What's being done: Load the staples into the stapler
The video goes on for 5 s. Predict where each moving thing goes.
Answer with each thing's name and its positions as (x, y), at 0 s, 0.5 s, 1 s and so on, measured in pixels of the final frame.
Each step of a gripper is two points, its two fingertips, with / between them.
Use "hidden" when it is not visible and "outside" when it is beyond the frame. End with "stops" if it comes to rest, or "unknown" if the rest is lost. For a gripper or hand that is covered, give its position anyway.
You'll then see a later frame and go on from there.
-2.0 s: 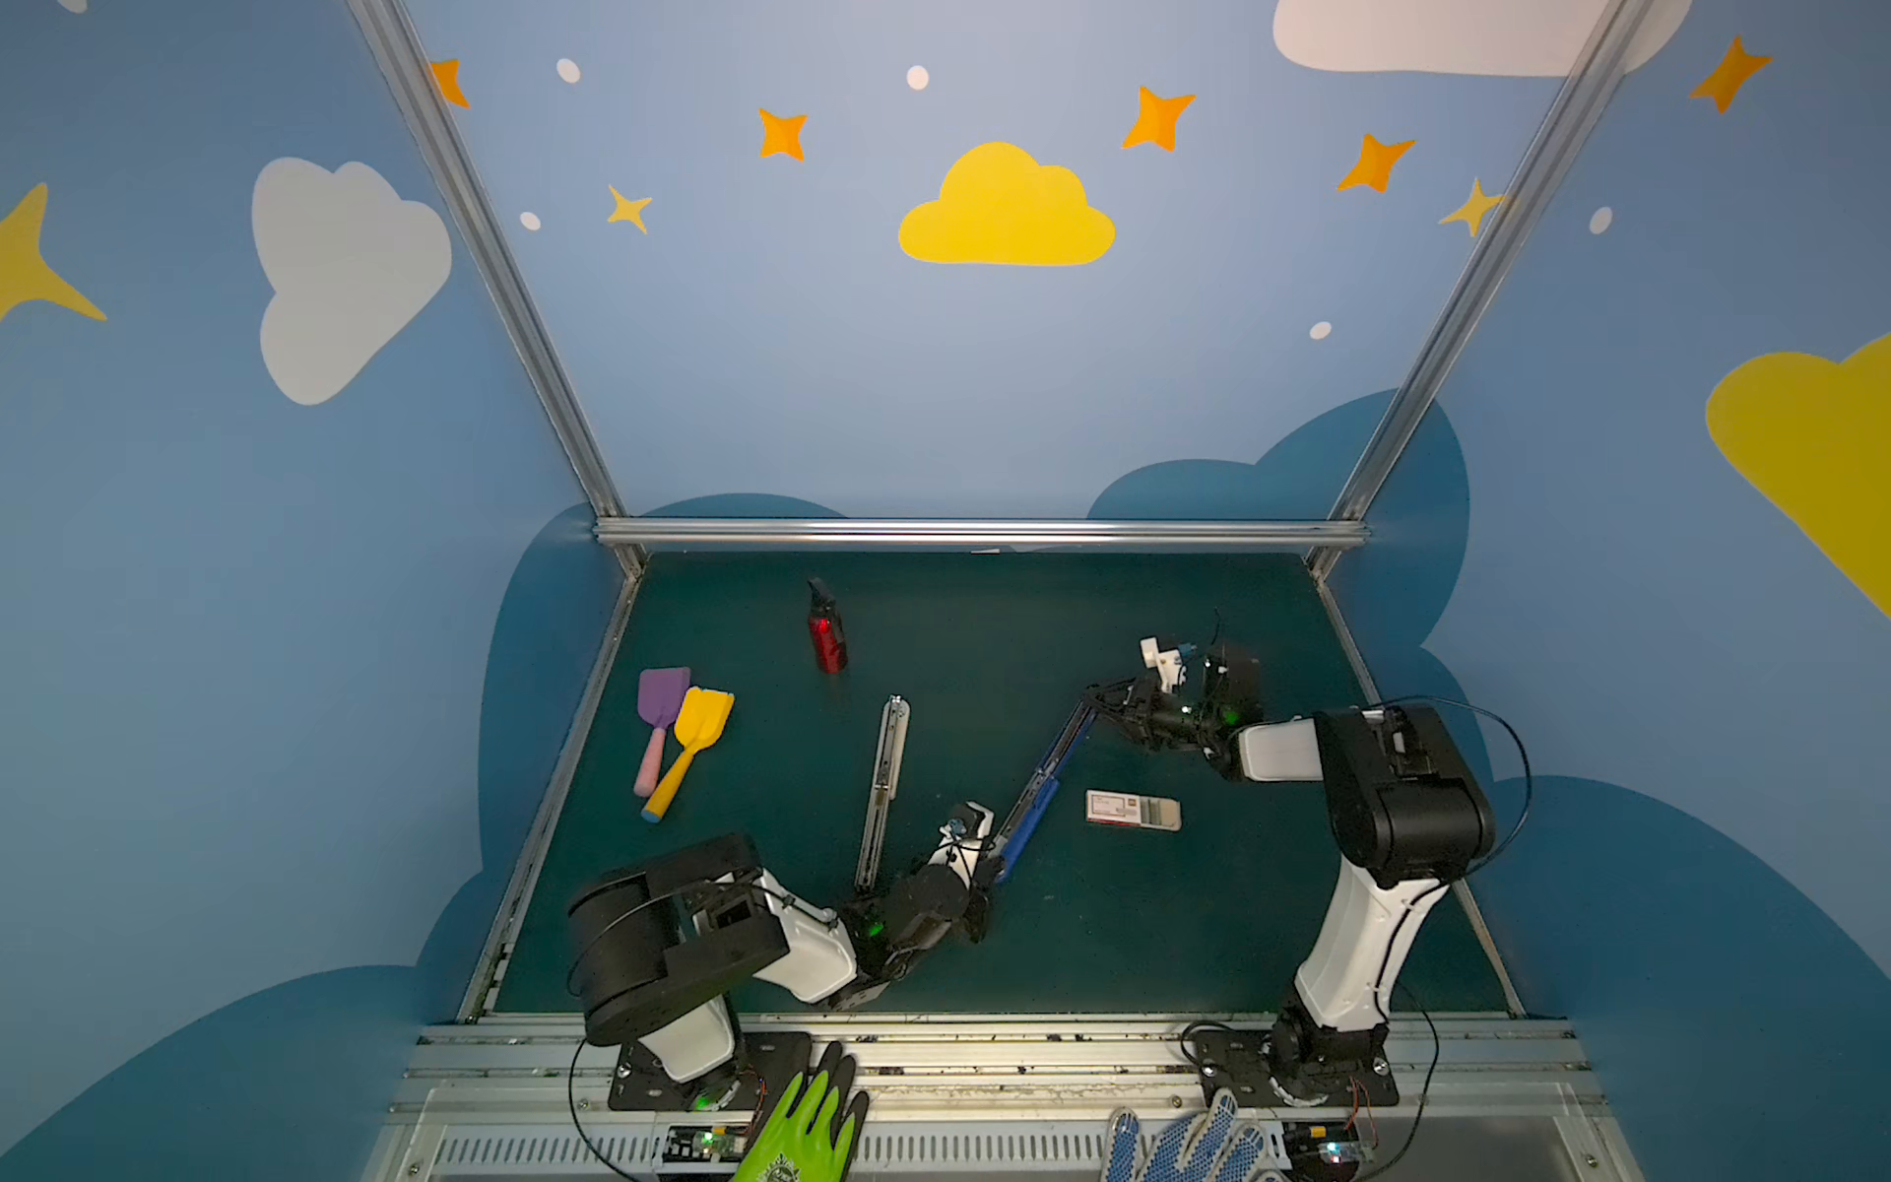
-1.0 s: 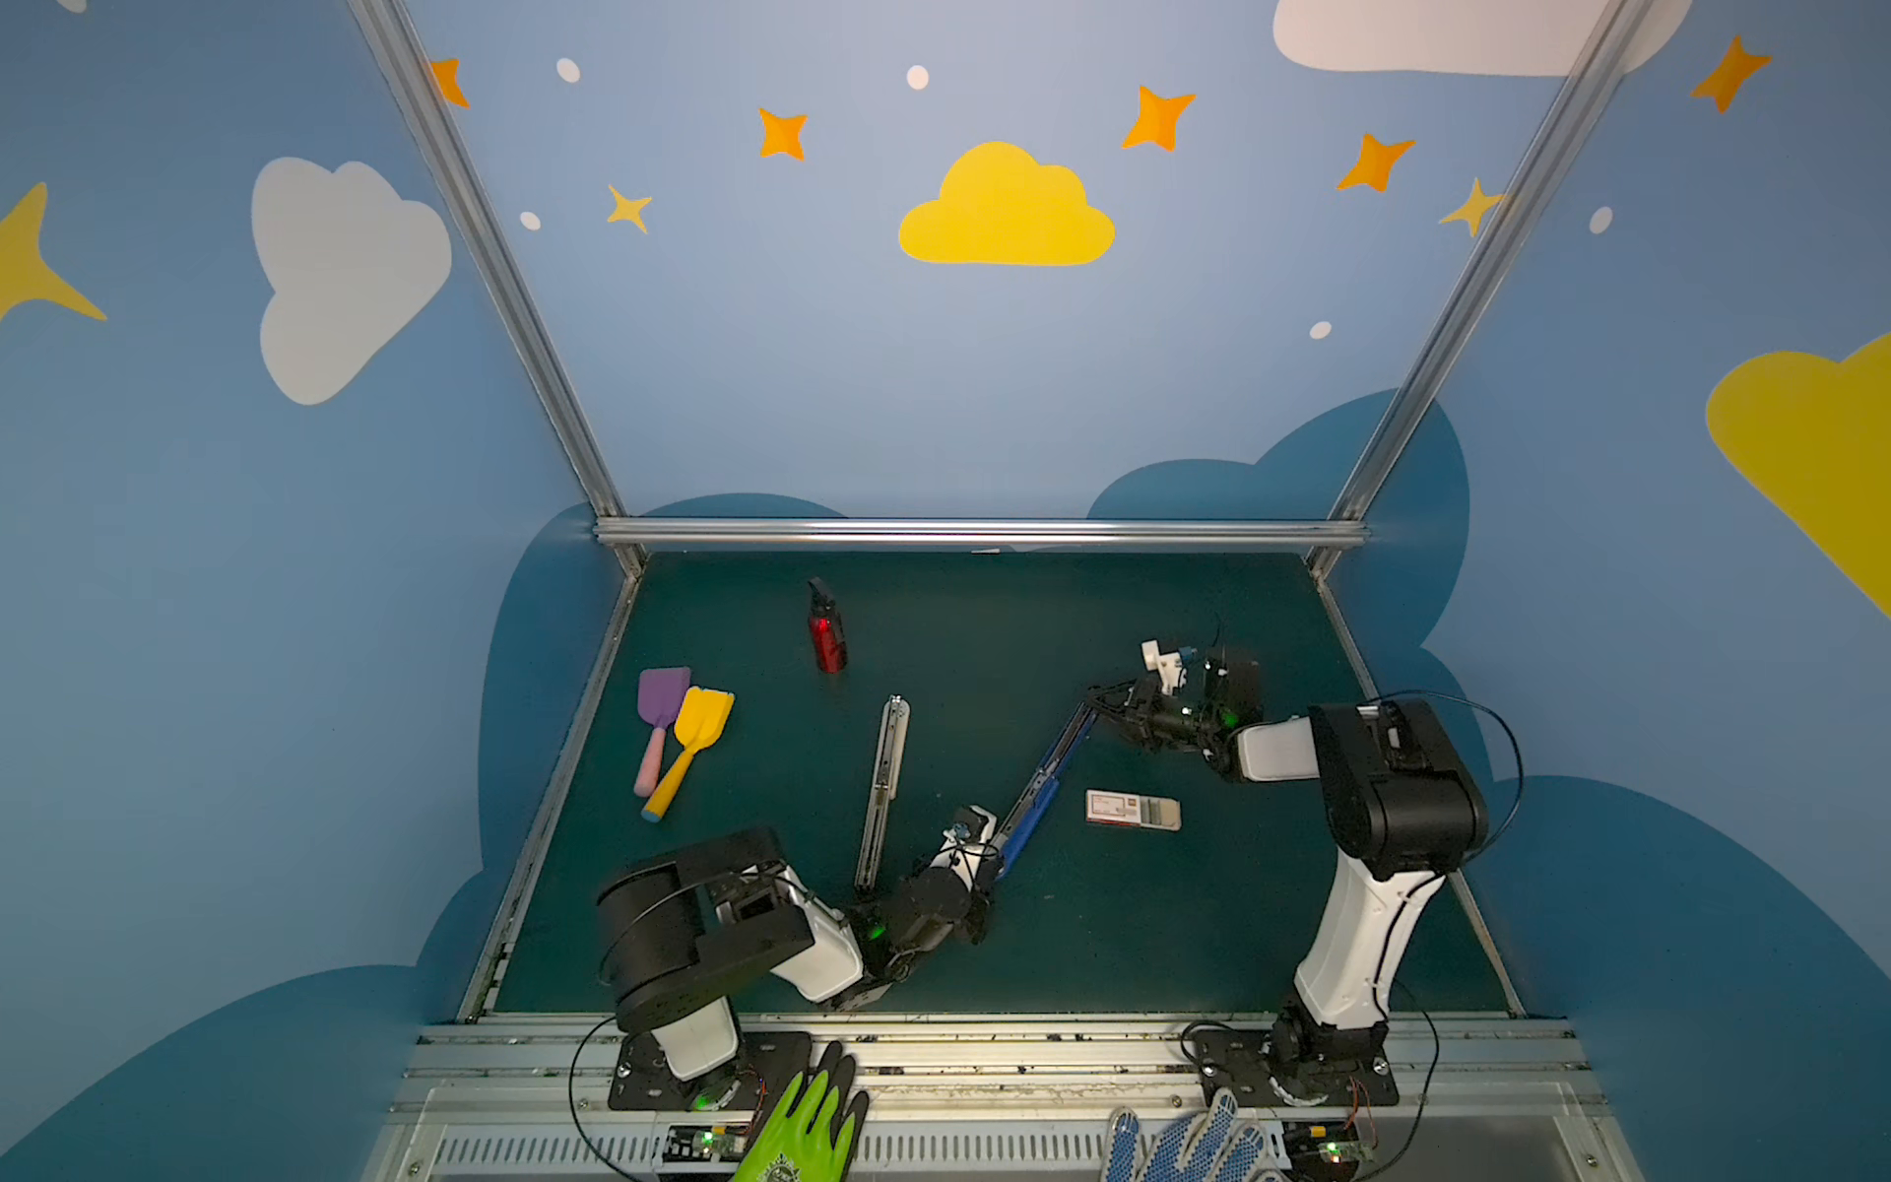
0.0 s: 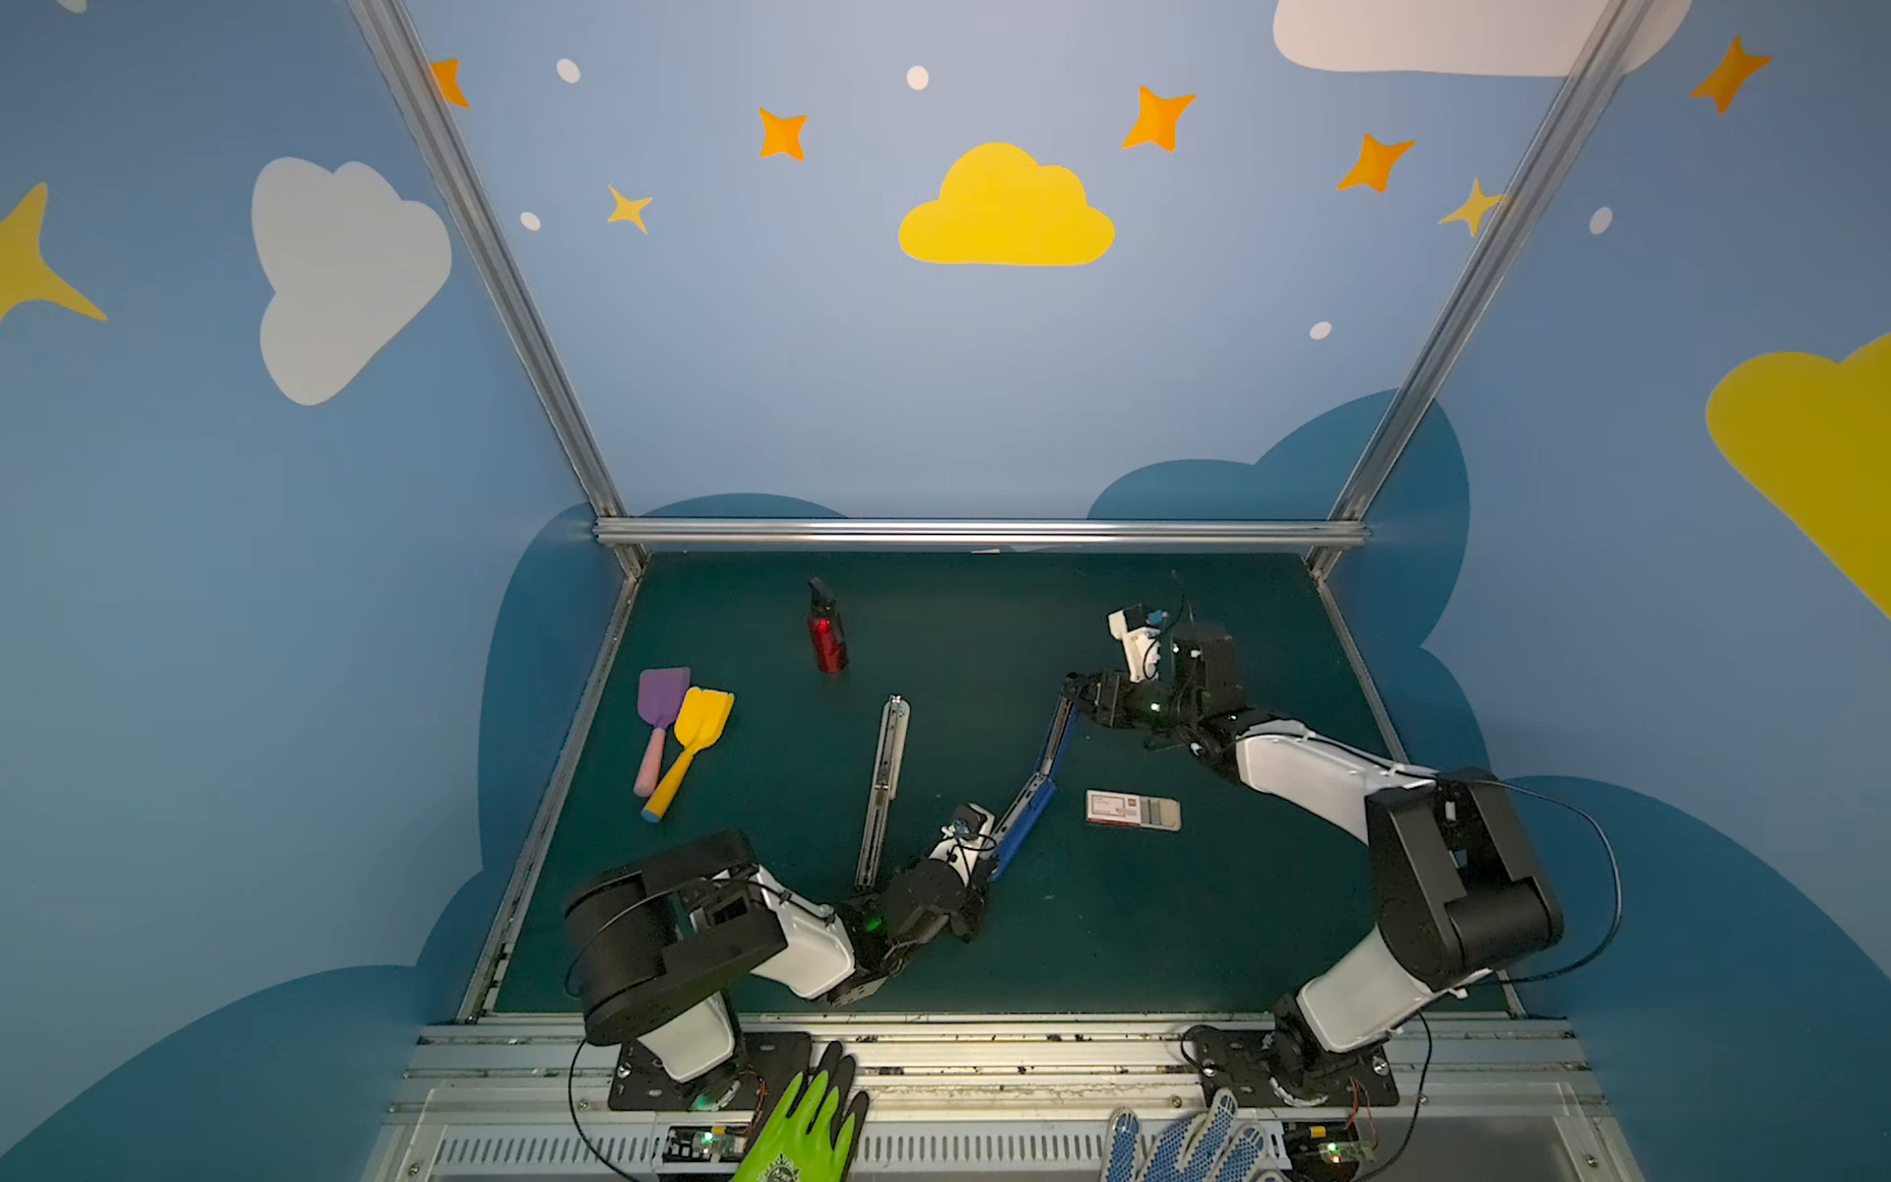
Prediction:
blue stapler: (1031, 795) (1022, 807) (1011, 816) (1004, 819) (1002, 821) (1002, 823) (1002, 824) (1000, 827) (1000, 828) (1003, 821) (1009, 803)
left gripper: (975, 866)/(999, 878) (966, 863)/(990, 878) (957, 857)/(981, 872) (957, 851)/(978, 869) (957, 848)/(978, 866) (959, 846)/(980, 864) (961, 844)/(982, 862) (966, 841)/(986, 859) (969, 838)/(990, 856) (969, 835)/(990, 852) (978, 823)/(1000, 839)
right gripper: (1067, 683)/(1067, 700) (1043, 703)/(1046, 721) (1028, 730)/(1034, 751) (1025, 748)/(1034, 768) (1022, 756)/(1031, 780) (1019, 766)/(1029, 789) (1015, 774)/(1027, 797) (1011, 787)/(1024, 810) (1008, 809)/(1026, 834) (1010, 828)/(1034, 859) (1033, 833)/(1057, 865)

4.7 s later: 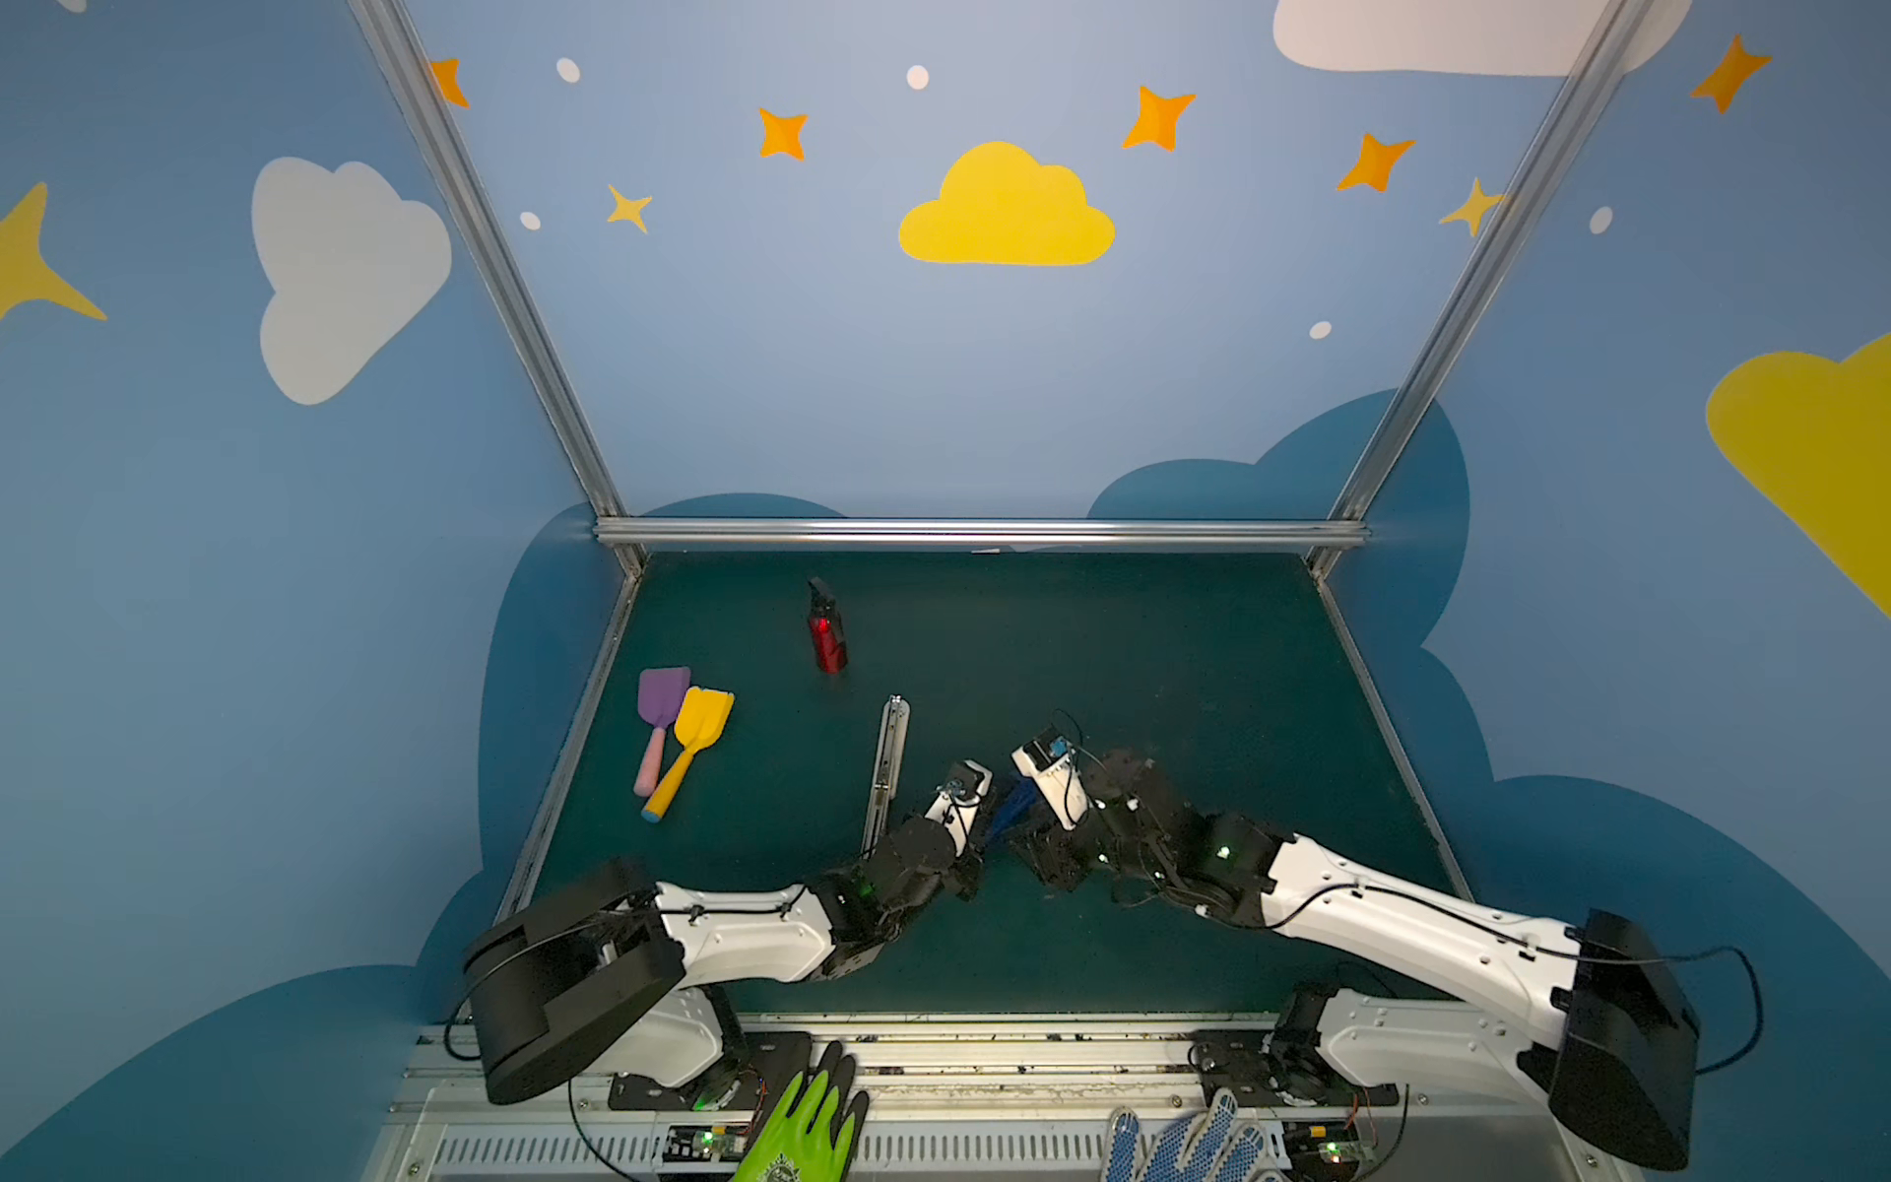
blue stapler: (1004, 819) (1012, 793) (1016, 777) (1015, 779) (1011, 786) (1011, 786) (1016, 775) (1022, 744) (1025, 696) stops
left gripper: (969, 833)/(990, 851) (984, 817)/(1006, 831) (988, 813)/(1013, 824) (961, 826)/(993, 837) (888, 833)/(926, 839) (854, 830)/(889, 839) (859, 823)/(893, 832) (865, 815)/(897, 825) (865, 805)/(899, 820) (871, 781)/(897, 807) (897, 736)/(912, 765)
right gripper: (1011, 836)/(1037, 869) (1047, 831)/(1070, 863) (1063, 809)/(1080, 840) (1038, 772)/(1053, 799) (994, 776)/(1023, 792) (999, 786)/(1028, 792) (1002, 779)/(1033, 785) (1007, 750)/(1039, 756) (1013, 702)/(1044, 709) (1035, 687)/(1050, 707) (1063, 744)/(1061, 771)

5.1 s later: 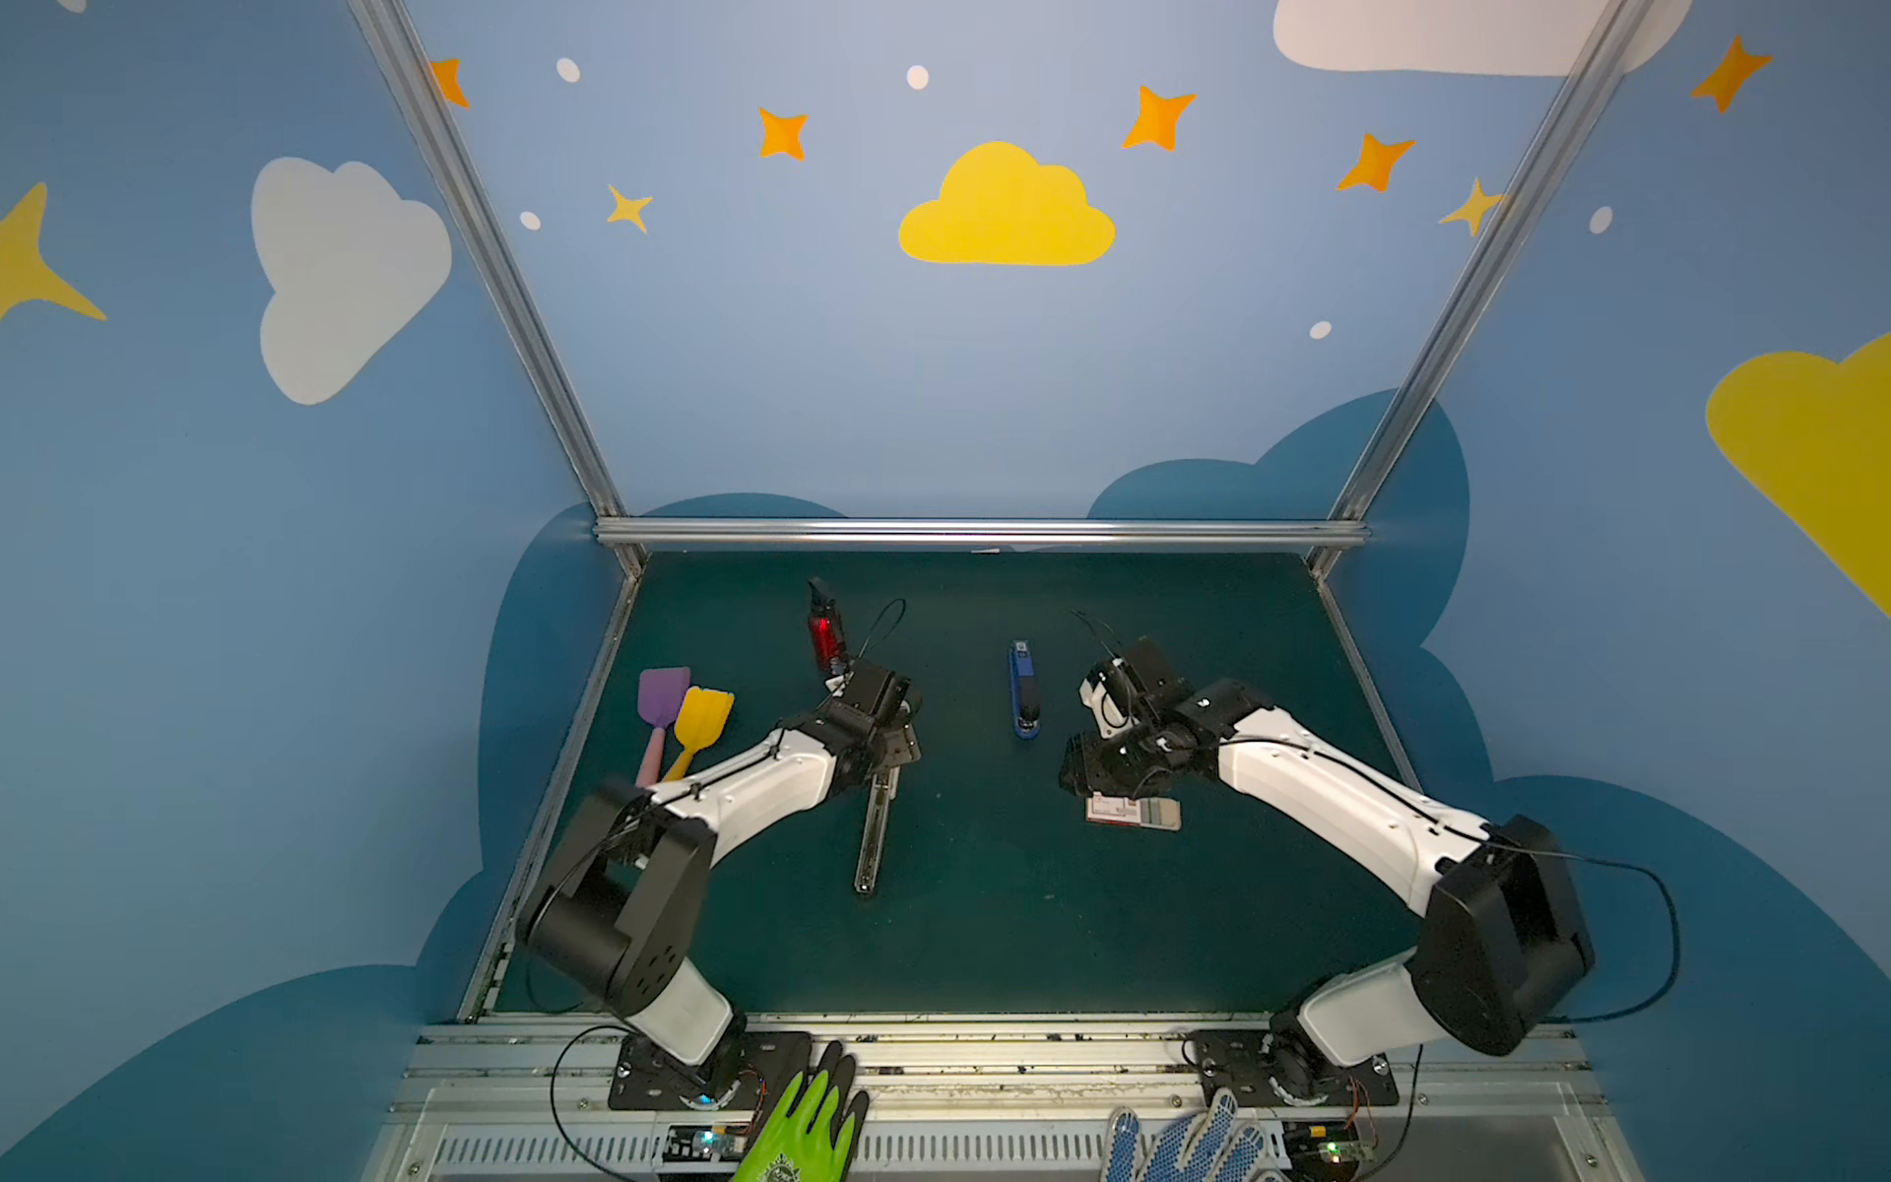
beige stapler: (883, 792) (883, 795) (901, 813) (919, 833) (919, 833) (922, 827) (928, 815) (951, 786) (975, 773) stops
left gripper: (901, 727)/(916, 756) (923, 710)/(938, 715) (971, 752)/(977, 766) (1019, 798)/(1016, 824) (934, 789)/(934, 819) (914, 779)/(909, 805) (908, 763)/(899, 787) (954, 728)/(945, 752) (986, 698)/(977, 722) (969, 705)/(963, 728) (984, 763)/(978, 789)
right gripper: (1067, 759)/(1064, 786) (1078, 757)/(1075, 780) (1088, 749)/(1084, 773) (1099, 742)/(1093, 765) (1040, 771)/(1031, 792) (1007, 802)/(1008, 826) (980, 831)/(992, 858) (985, 834)/(1005, 856) (987, 831)/(1008, 849) (1010, 805)/(1020, 833) (1134, 785)/(1140, 810)

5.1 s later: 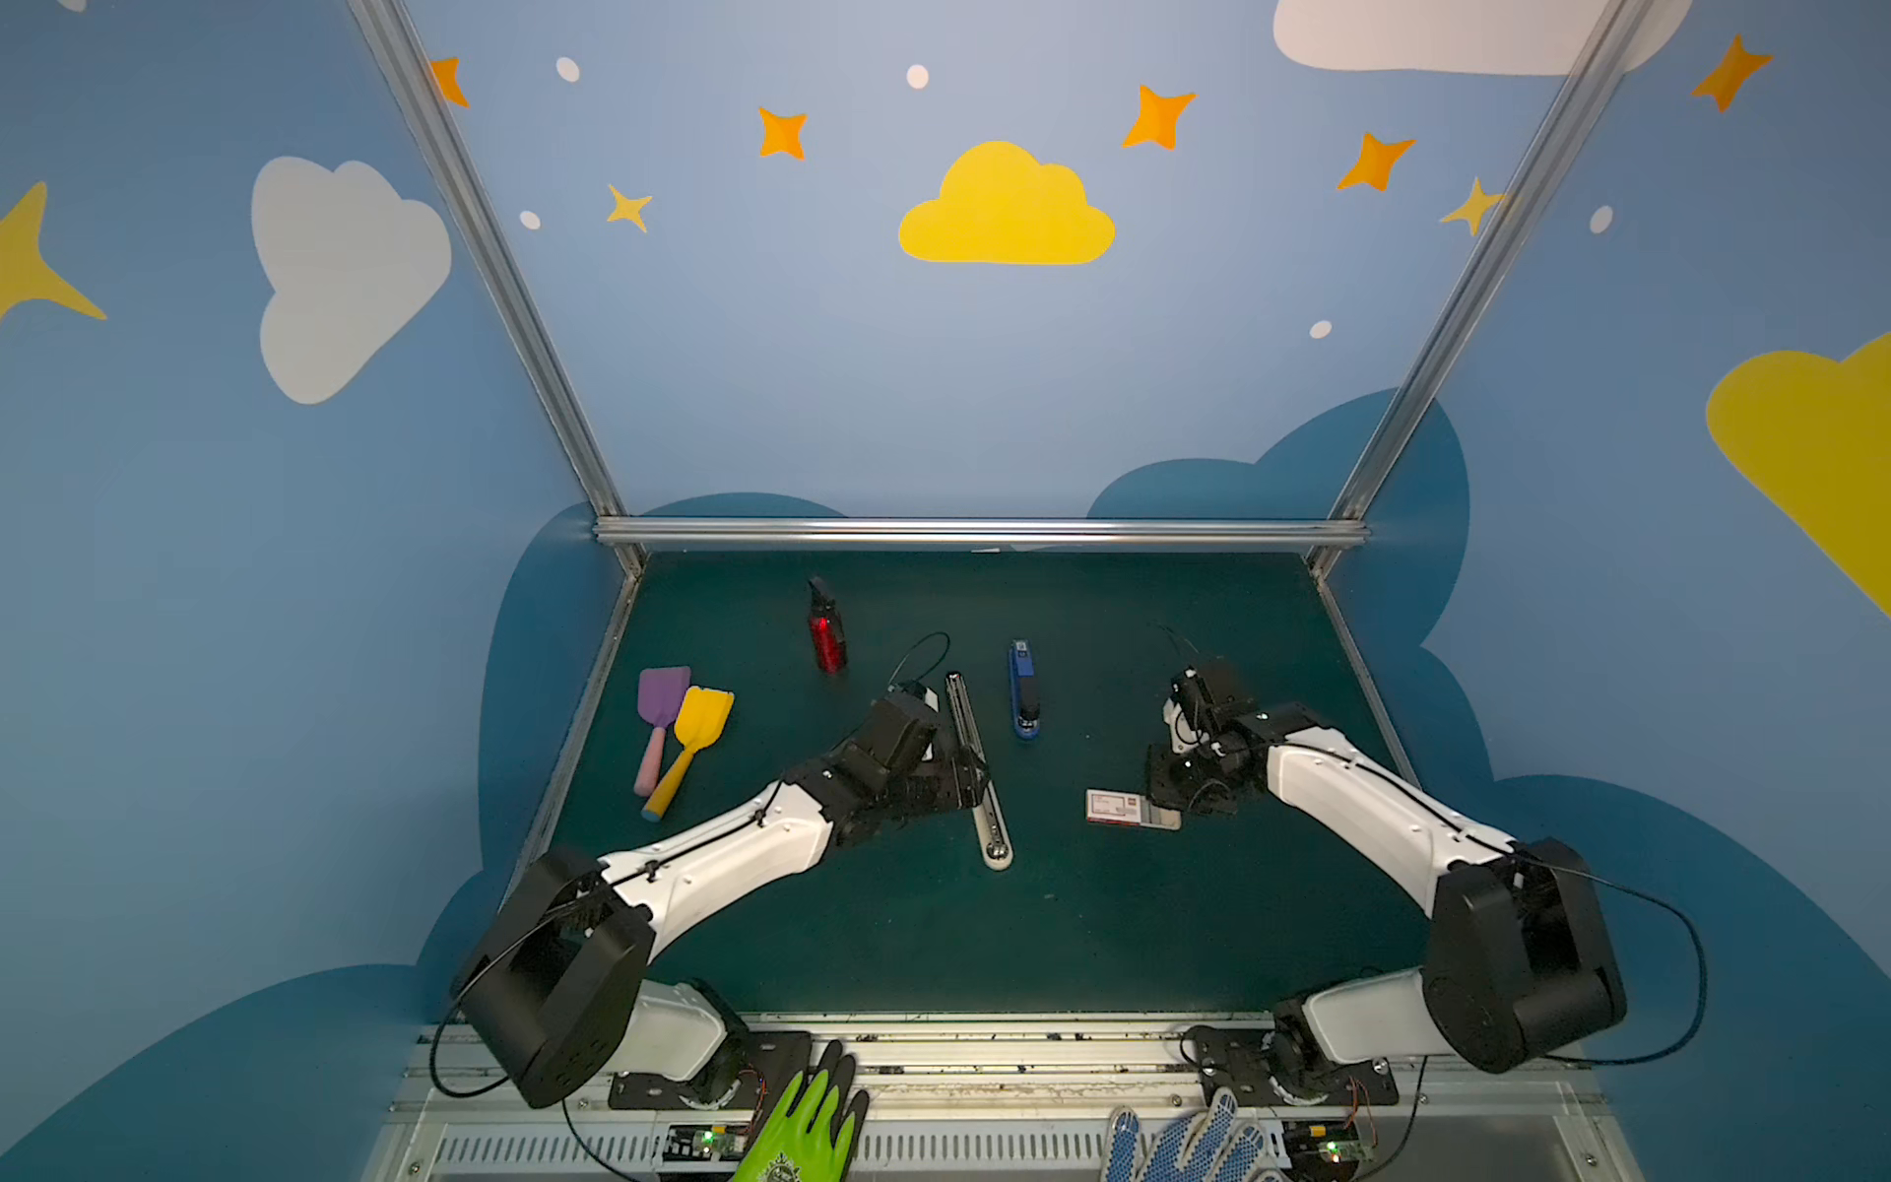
silver staple strip: (1152, 813) (1152, 813) (1152, 813) (1152, 813) (1147, 813) (1146, 813) (1119, 778) (1089, 740) (1060, 721) (1030, 738) (1025, 742)
left gripper: (987, 771)/(981, 798) (991, 793)/(984, 820) (996, 816)/(988, 842) (999, 830)/(990, 857) (999, 830)/(990, 857) (999, 830)/(990, 857) (992, 790)/(987, 813) (986, 747)/(983, 767) (987, 717)/(987, 733) (1006, 715)/(1006, 725) (1012, 719)/(1011, 728)
right gripper: (1152, 783)/(1158, 807) (1153, 789)/(1162, 810) (1155, 794)/(1165, 813) (1153, 798)/(1165, 816) (1144, 801)/(1150, 818) (1143, 801)/(1149, 819) (1118, 769)/(1122, 786) (1091, 735)/(1092, 750) (1063, 717)/(1063, 733) (1033, 732)/(1036, 752) (1029, 735)/(1032, 755)

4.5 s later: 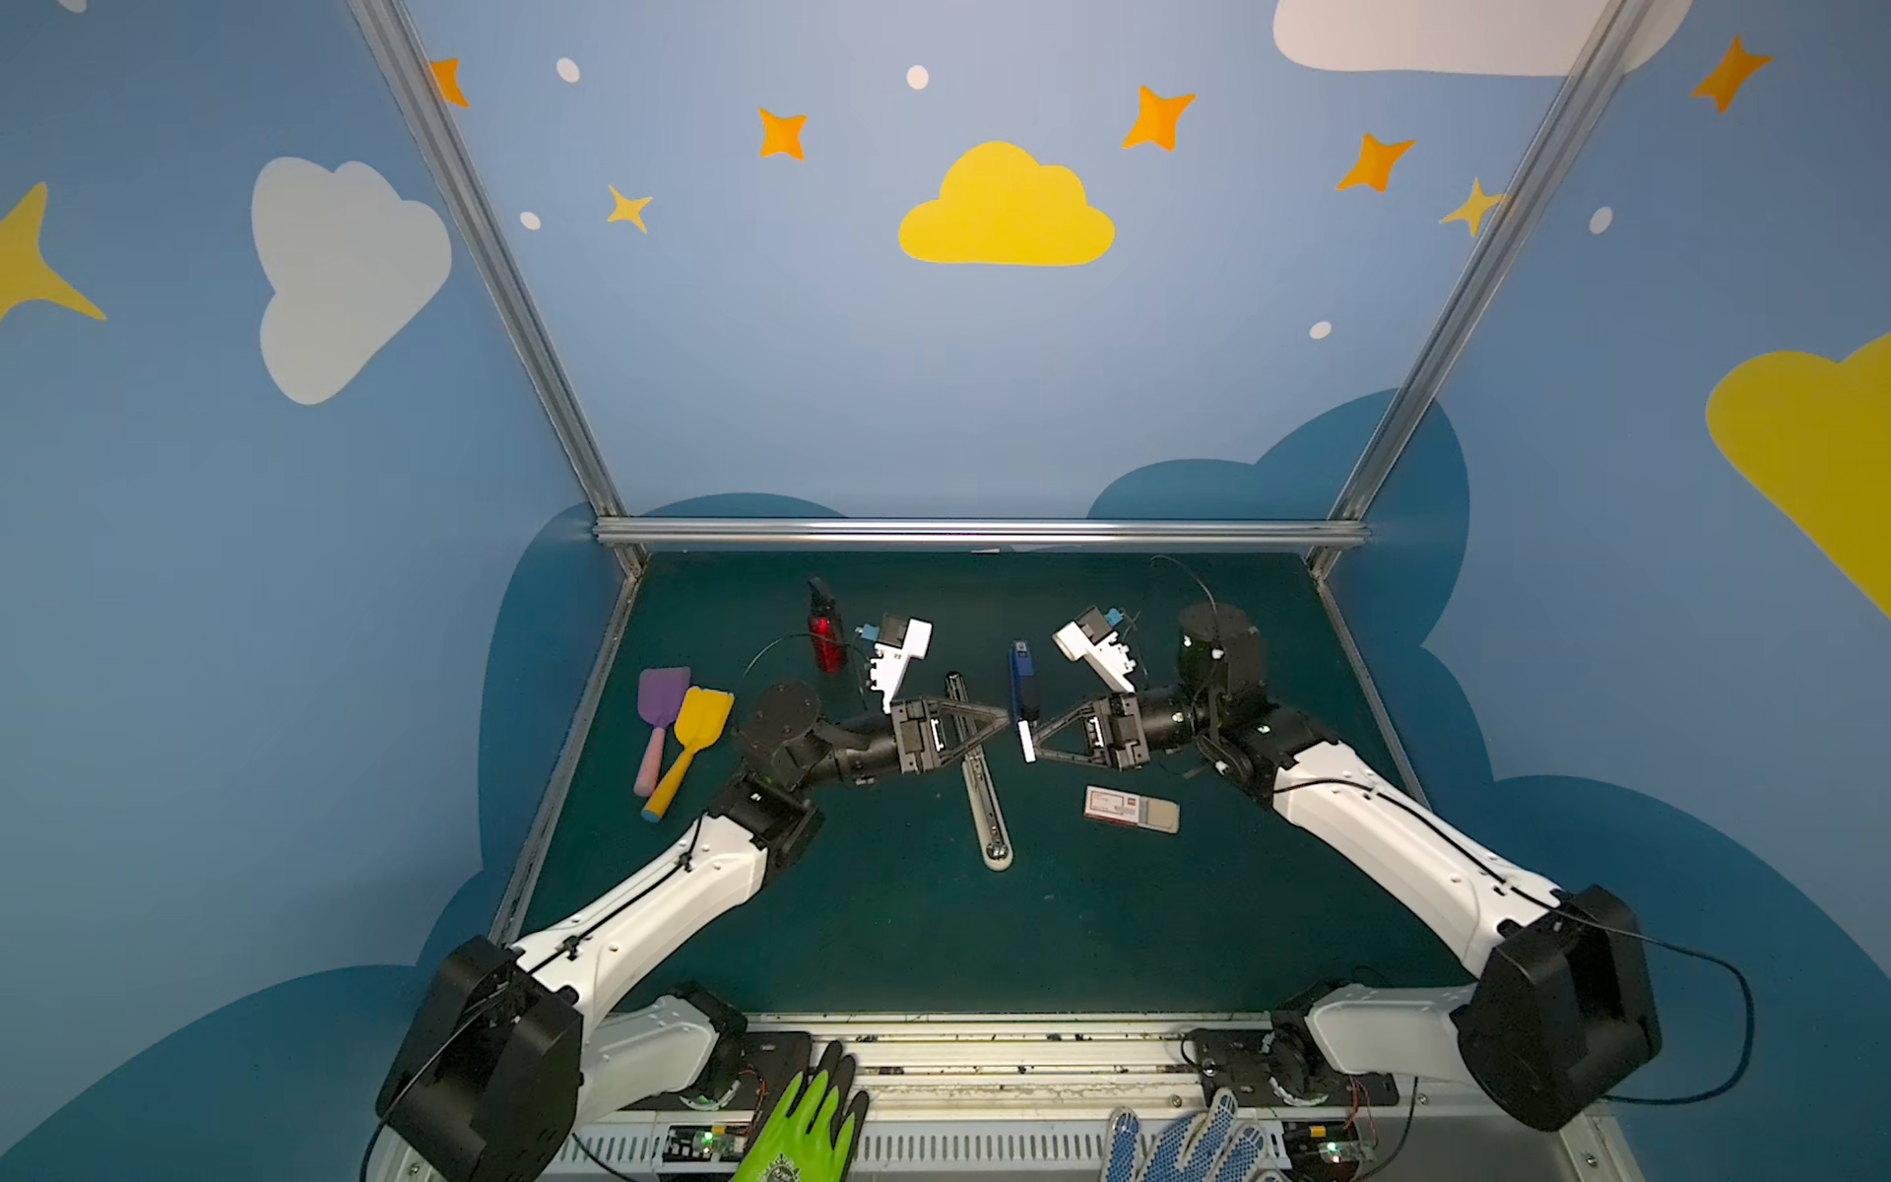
silver staple strip: (1028, 739) (1025, 742) (1021, 746) (1019, 748) (1015, 752) (976, 756) (950, 770) (927, 802) (913, 820) (908, 821) hidden
left gripper: (1008, 715)/(1008, 724) (1012, 720)/(1011, 729) (1017, 724)/(1014, 733) (1019, 727)/(1016, 736) (1015, 734)/(1012, 741) (978, 748)/(975, 754) (951, 758)/(948, 766) (941, 750)/(938, 766) (929, 759)/(924, 782) (912, 788)/(904, 814) (923, 812)/(906, 834)
right gripper: (1031, 733)/(1034, 754) (1029, 735)/(1032, 755) (1027, 737)/(1030, 756) (1025, 737)/(1028, 756) (1040, 726)/(1042, 740) (1031, 790)/(1037, 809) (993, 811)/(997, 831) (1009, 807)/(1012, 828) (1032, 806)/(1034, 826) stops

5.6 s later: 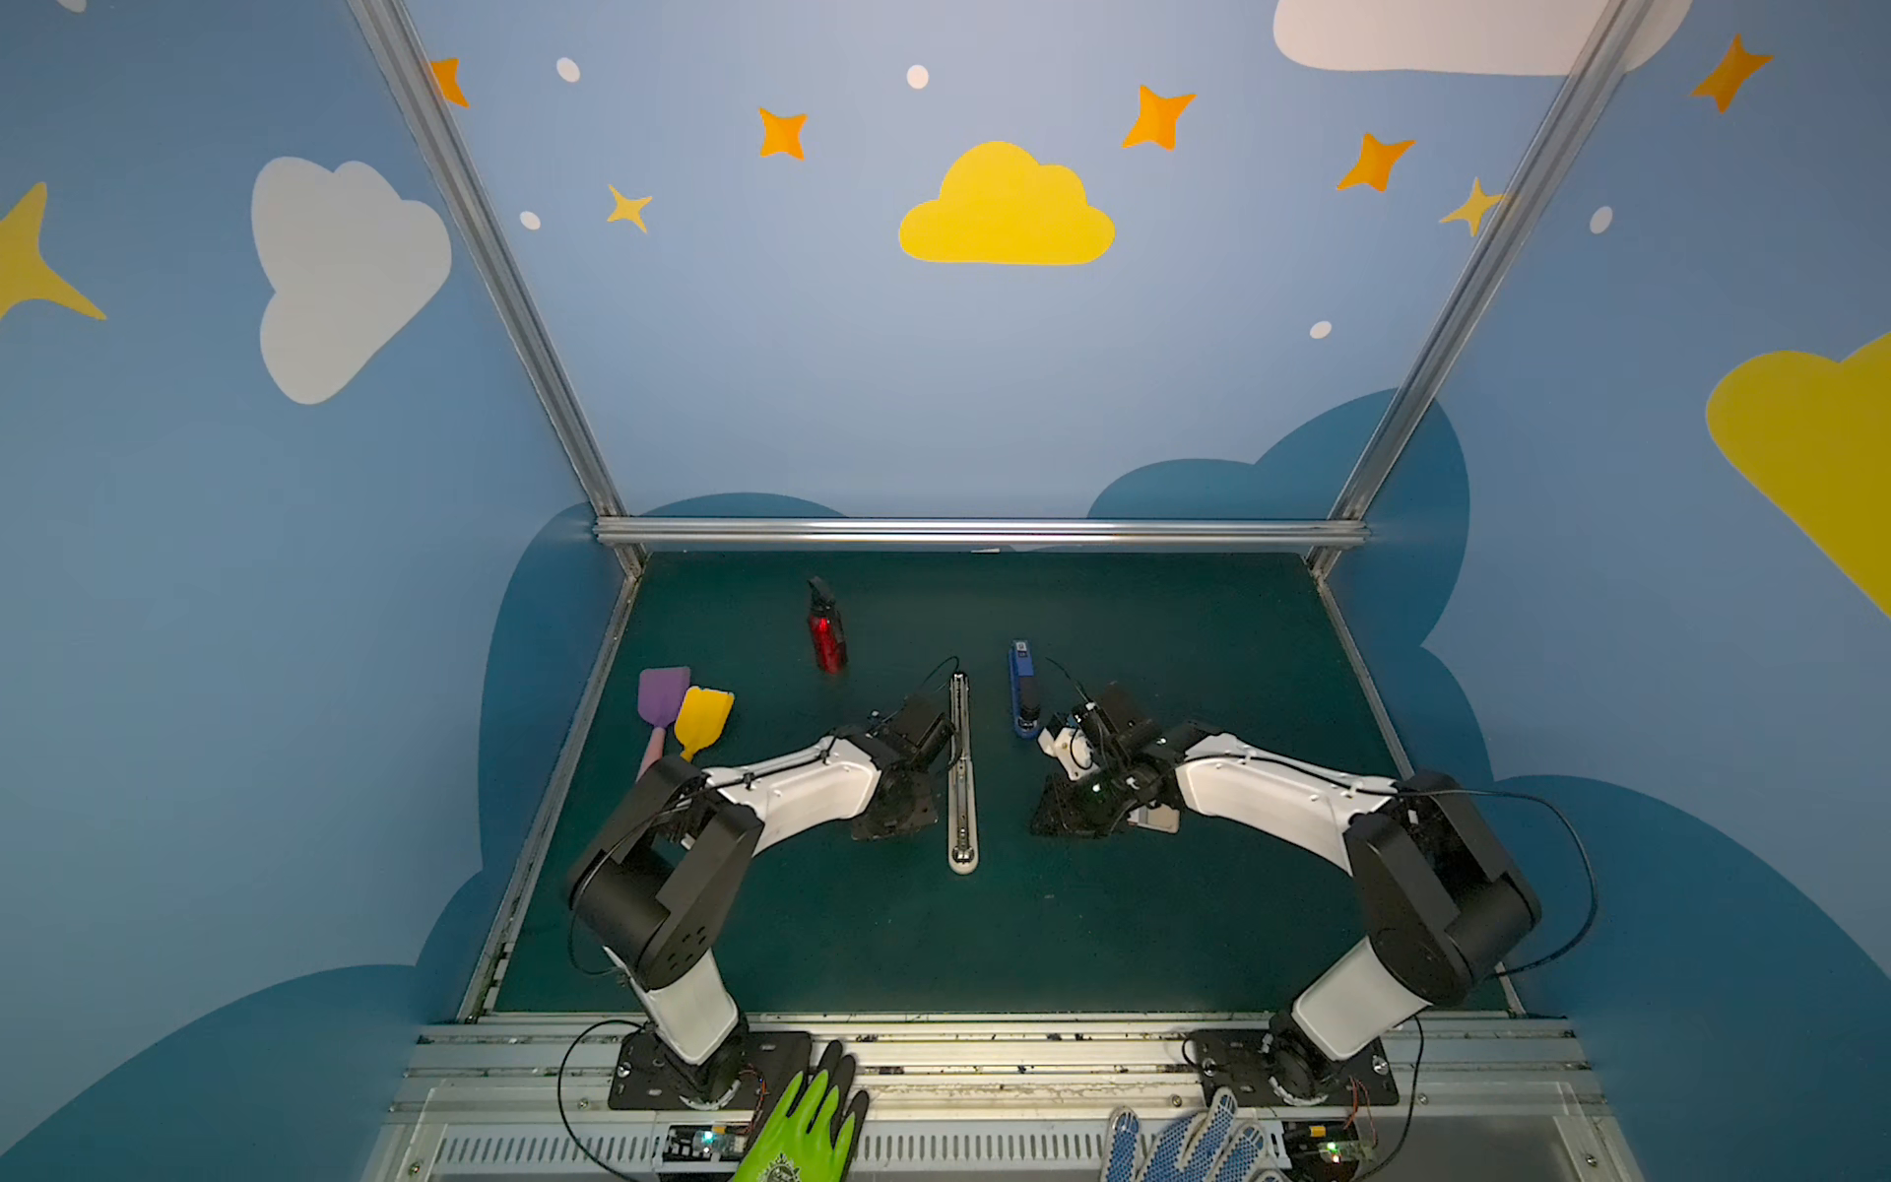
silver staple strip: hidden hidden hidden hidden (942, 748) (966, 729) (987, 717) (1002, 710) stops
left gripper: (931, 810)/(913, 827) (933, 814)/(916, 830) (931, 819)/(917, 834) (931, 813)/(919, 828) (942, 758)/(941, 767) (963, 735)/(963, 744) (984, 723)/(984, 732) (999, 716)/(999, 725) stops
right gripper: (1034, 810)/(1034, 830) (1034, 810)/(1034, 830) (1035, 810)/(1035, 830) (1037, 810)/(1037, 830) (1040, 744)/(1043, 762) (1027, 721)/(1030, 737) (1016, 710)/(1019, 727) (1006, 701)/(1009, 718) stops

